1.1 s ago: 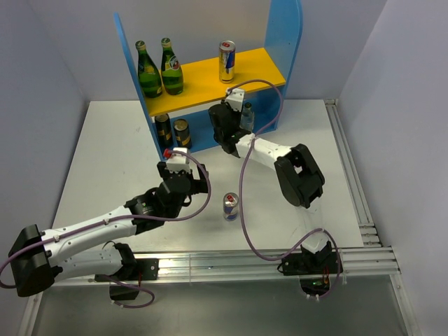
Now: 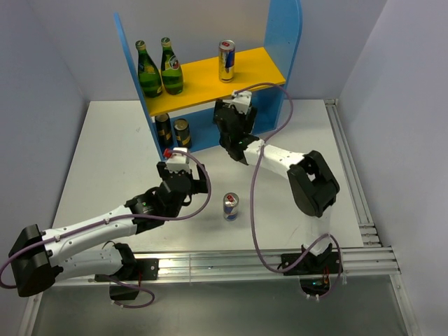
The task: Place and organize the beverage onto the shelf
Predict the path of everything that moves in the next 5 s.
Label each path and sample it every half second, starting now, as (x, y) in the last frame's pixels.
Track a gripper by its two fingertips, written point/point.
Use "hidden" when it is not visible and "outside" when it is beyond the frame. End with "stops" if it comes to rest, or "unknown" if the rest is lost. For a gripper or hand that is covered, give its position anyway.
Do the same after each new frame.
blue and silver Red Bull can: (226, 62) (226, 62) (226, 62) (226, 62) (226, 62) (226, 62) (226, 62) (226, 62) (229, 59) (232, 55) (234, 53)
robot's left gripper: (180, 171)/(206, 172) (194, 179)/(217, 187) (220, 202)/(236, 219) (213, 200)/(233, 210) (222, 193)/(239, 199) (233, 173)/(246, 177) (222, 100)/(237, 100) (213, 78)/(229, 79) (206, 71)/(221, 71) (211, 64)/(225, 63) (221, 62)/(238, 63)
robot's right gripper: (224, 110)/(246, 115) (244, 122)/(269, 131) (284, 143)/(307, 156) (293, 152)/(315, 166) (293, 156)/(316, 169) (295, 156)/(317, 170) (296, 157)/(318, 171) (294, 158)/(316, 171) (291, 159)/(313, 171) stops

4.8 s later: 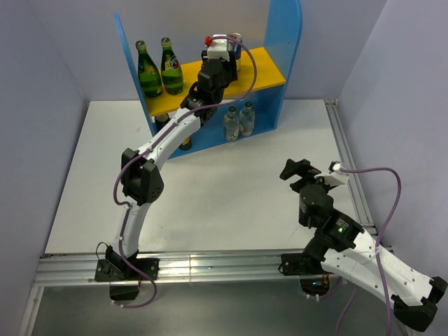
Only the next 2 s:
robot's left gripper: (220, 62)/(234, 62) (217, 76)/(241, 78) (210, 82)/(235, 84) (193, 120)/(222, 120) (131, 146)/(160, 137)
robot's right gripper: (289, 159)/(311, 172) (289, 159)/(311, 172) (289, 160)/(310, 172) (285, 158)/(308, 168) (306, 136)/(330, 139)

